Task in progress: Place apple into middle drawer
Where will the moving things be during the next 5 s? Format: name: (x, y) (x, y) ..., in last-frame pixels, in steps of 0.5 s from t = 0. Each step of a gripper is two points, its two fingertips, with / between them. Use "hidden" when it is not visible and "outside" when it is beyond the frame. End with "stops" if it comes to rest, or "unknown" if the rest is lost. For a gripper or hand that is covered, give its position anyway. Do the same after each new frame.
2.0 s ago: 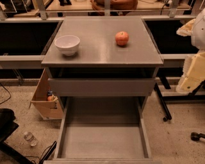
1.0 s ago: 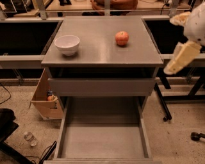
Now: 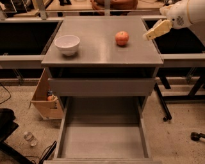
red apple: (122, 38) (122, 38) (122, 38) (122, 38) (122, 38) (122, 39) (121, 39) (121, 39) (128, 32) (143, 18) (149, 27)
white gripper with yellow fingers: (144, 37)/(160, 10) (139, 37)/(154, 11) (126, 37)/(142, 14) (119, 40)/(136, 20) (114, 44)/(131, 26) (114, 42)/(123, 32) (114, 41)/(120, 34) (114, 41)/(120, 34) (120, 35)/(127, 26) (133, 21)/(141, 10) (138, 30)/(147, 19)

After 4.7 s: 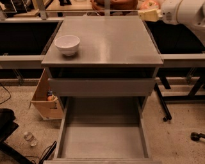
red apple: (150, 9) (149, 35) (147, 61) (142, 77) (135, 90) (127, 103) (119, 115) (111, 120) (107, 123) (106, 124) (105, 125)
white gripper with yellow fingers: (139, 13)/(147, 2) (138, 39)/(146, 28) (136, 64)/(145, 53) (132, 80)/(139, 70) (126, 93)/(133, 83) (118, 106)/(125, 95) (111, 118)/(117, 109) (104, 123)/(110, 113) (101, 126)/(106, 116) (99, 128)/(105, 118) (99, 129)/(105, 119)

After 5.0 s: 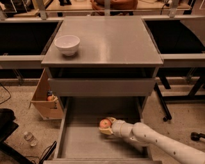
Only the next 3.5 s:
red apple: (105, 125) (105, 125) (105, 126) (111, 125) (111, 127) (109, 131) (106, 137) (103, 142)
white gripper with yellow fingers: (99, 129)/(105, 119) (99, 129)/(106, 118) (99, 130)/(106, 118) (97, 137)/(113, 113) (98, 135)/(113, 111) (103, 136)/(119, 111) (111, 133)/(125, 104) (117, 129)/(129, 98)

